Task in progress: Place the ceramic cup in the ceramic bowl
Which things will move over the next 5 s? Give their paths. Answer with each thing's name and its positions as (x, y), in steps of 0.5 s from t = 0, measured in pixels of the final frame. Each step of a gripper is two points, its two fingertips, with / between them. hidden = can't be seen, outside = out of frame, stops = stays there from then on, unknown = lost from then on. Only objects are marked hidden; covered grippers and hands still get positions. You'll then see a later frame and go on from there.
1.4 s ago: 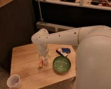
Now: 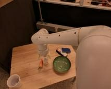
robot's right gripper: (39, 58)/(50, 57) (39, 58)/(50, 57) (39, 58)/(50, 57) (37, 59)/(48, 57) (28, 62)/(40, 59) (22, 67)/(33, 62) (17, 70)/(29, 64) (14, 77)/(25, 68) (13, 80)/(24, 70) (14, 81)/(23, 72) (16, 80)/(19, 77)

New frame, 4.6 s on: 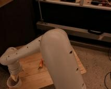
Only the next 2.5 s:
translucent white cup: (14, 81) (15, 83) (20, 76) (32, 65) (49, 59) (59, 57)
robot's right gripper: (15, 81)/(22, 73) (17, 79)/(18, 78) (20, 72)/(21, 72) (35, 62)/(36, 61) (53, 58)/(54, 57) (63, 57)/(65, 58)

